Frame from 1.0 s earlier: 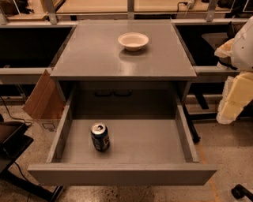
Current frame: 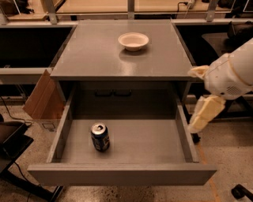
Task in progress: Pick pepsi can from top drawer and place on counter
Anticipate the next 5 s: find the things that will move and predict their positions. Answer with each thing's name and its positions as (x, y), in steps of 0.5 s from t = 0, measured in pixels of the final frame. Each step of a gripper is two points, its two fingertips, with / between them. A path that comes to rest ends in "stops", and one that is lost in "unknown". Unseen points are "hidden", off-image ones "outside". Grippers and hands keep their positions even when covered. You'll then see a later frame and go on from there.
blue pepsi can: (100, 137) (100, 137) (100, 137) (100, 137) (100, 137) (100, 137) (100, 137) (97, 133) (91, 121) (80, 86) (70, 47)
robot gripper: (191, 130)/(189, 73) (163, 133)/(167, 84) (147, 132)/(155, 86) (133, 135)/(139, 92) (121, 139)/(125, 99) (108, 144)/(111, 108) (96, 148)/(98, 116) (87, 139)/(89, 118) (75, 125)/(79, 107) (62, 85)/(68, 69) (50, 41)/(62, 30)

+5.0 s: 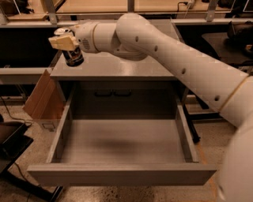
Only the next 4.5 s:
blue pepsi can: (70, 47) (70, 40) (82, 47) (85, 49) stops
robot gripper: (50, 41)/(62, 30) (53, 33)/(65, 25) (67, 40)/(81, 33) (71, 45)/(86, 36) (71, 47)/(91, 36) (70, 48)/(97, 34) (68, 48)/(102, 31) (59, 29)/(94, 16) (51, 10)/(85, 0) (79, 3)/(111, 0)

